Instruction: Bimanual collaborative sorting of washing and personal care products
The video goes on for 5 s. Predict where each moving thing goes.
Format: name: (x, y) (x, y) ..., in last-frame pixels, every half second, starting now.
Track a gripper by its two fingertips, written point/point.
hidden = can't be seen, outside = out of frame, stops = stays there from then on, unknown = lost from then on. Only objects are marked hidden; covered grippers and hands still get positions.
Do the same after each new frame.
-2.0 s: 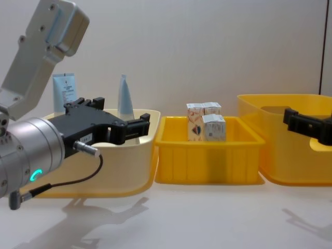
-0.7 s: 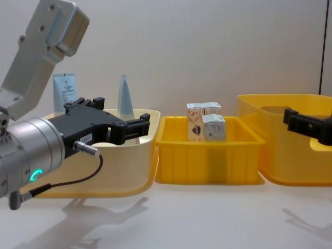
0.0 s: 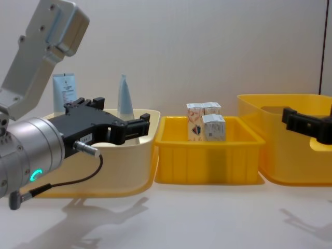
patterned tissue pack: (214, 144) (214, 144) (214, 144) (214, 144) (214, 144) (214, 144) (214, 144) (214, 144) (212, 143) (212, 133) (217, 109)
right gripper: (286, 117)/(331, 106) (251, 107)/(298, 98) (229, 115)/(273, 104) (216, 114)/(259, 105) (204, 114)/(245, 107) (196, 118)/(238, 111) (190, 124)/(232, 117) (189, 127)/(225, 120) (193, 126)/(218, 122) (198, 116)/(216, 113) (204, 93)/(221, 90)

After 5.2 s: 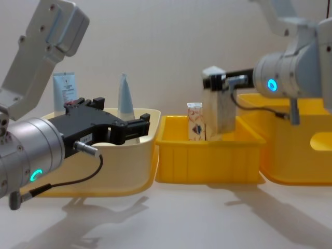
patterned tissue pack: (219, 100) (249, 41) (291, 20) (308, 42) hidden hidden hidden hidden hidden hidden hidden
right gripper: (206, 84)/(224, 81) (238, 23)/(256, 22) (282, 0)/(299, 0) (299, 21)/(316, 20) (289, 48)/(311, 46) (273, 71)/(304, 68) (257, 94)/(297, 91) (256, 91)/(297, 89) (264, 65)/(306, 64) (274, 38)/(316, 38) (277, 27)/(319, 28)

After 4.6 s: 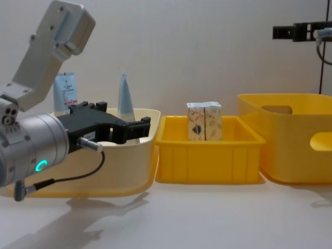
blue and white tube: (127, 120) (127, 120) (127, 120) (127, 120) (127, 120) (126, 119) (125, 118) (124, 117) (121, 102) (118, 83) (125, 56)
blue and white tube: (67, 117) (67, 117) (67, 117) (67, 117) (67, 117) (67, 117) (67, 117) (67, 117) (66, 110) (65, 102) (70, 108)
cream plastic bin: (81, 152) (81, 152) (81, 152) (81, 152) (81, 152) (82, 152) (82, 151) (82, 151) (81, 146) (79, 139) (77, 140)
left gripper: (103, 109)/(147, 127) (99, 104)/(142, 120) (98, 98)/(140, 112) (100, 101)/(141, 112) (103, 106)/(142, 116) (108, 108)/(140, 116) (113, 110)/(137, 115) (118, 111)/(135, 115) (117, 96)/(132, 99) (114, 77)/(129, 80) (120, 51)/(135, 54)
right gripper: (275, 33)/(317, 33) (278, 26)/(319, 27) (279, 21)/(321, 22) (279, 20)/(321, 21) (279, 20)/(321, 21) (279, 20)/(321, 21) (279, 20)/(321, 21) (279, 20)/(321, 21) (279, 20)/(321, 21) (279, 20)/(321, 21) (276, 21)/(317, 22)

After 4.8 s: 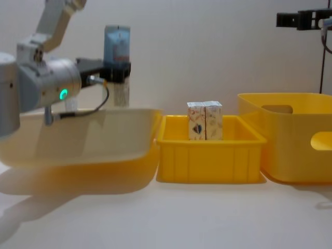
blue and white tube: (116, 72) (137, 33) (153, 3) (151, 9) (162, 9) (177, 8) (184, 14) (189, 19) (188, 22) (188, 25) (184, 28)
blue and white tube: (64, 98) (79, 124) (91, 145) stops
cream plastic bin: (78, 135) (77, 148) (76, 158) stops
left gripper: (113, 66)/(128, 69) (131, 29)/(145, 31) (145, 0)/(159, 0) (143, 0)/(158, 0) (153, 0)/(168, 0) (167, 0)/(182, 0) (176, 0)/(189, 0) (183, 0)/(195, 0) stops
right gripper: (279, 20)/(321, 21) (270, 24)/(312, 23) (262, 28)/(303, 26) (252, 35)/(292, 31) (235, 38)/(274, 33) (216, 39)/(254, 34) (203, 38)/(242, 31) (191, 37)/(229, 28) (182, 33)/(219, 29) (174, 29)/(209, 31) (166, 24)/(201, 31)

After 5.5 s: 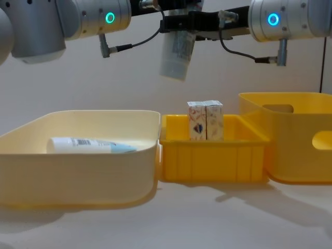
blue and white tube: (181, 33) (179, 35) (176, 35) (176, 35) (177, 35) (186, 32) (220, 25) (269, 19) (304, 38) (318, 95) (329, 142)
left gripper: (181, 1)/(196, 0) (179, 2)/(194, 0) (176, 3)/(190, 0) (173, 4)/(187, 0) (169, 3)/(190, 0) (160, 3)/(195, 0) (156, 4)/(198, 0) stops
right gripper: (162, 25)/(197, 34) (162, 26)/(195, 34) (164, 28)/(190, 33) (165, 28)/(188, 33) (167, 29)/(186, 32) (177, 27)/(194, 29) (212, 21)/(229, 24) (260, 15)/(277, 17) (293, 13)/(311, 14) (302, 15)/(323, 15) (309, 16)/(331, 17)

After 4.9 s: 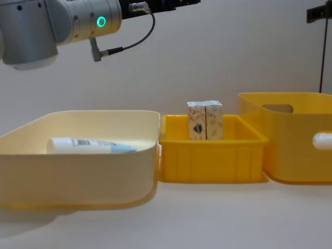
left gripper: (156, 4)/(198, 0) (156, 4)/(198, 0) (156, 4)/(198, 0) (156, 4)/(198, 0) (156, 4)/(198, 0) (149, 9)/(191, 5) (124, 24)/(165, 22) (100, 50)/(144, 53) (99, 82)/(144, 95) (100, 101)/(145, 119) (100, 105)/(146, 124)
right gripper: (309, 16)/(331, 17) (310, 16)/(331, 17) (311, 16)/(331, 17) (311, 14)/(331, 15) (310, 10)/(331, 11) outside outside outside (322, 96)/(331, 89) (301, 109)/(331, 99) (287, 117)/(331, 106)

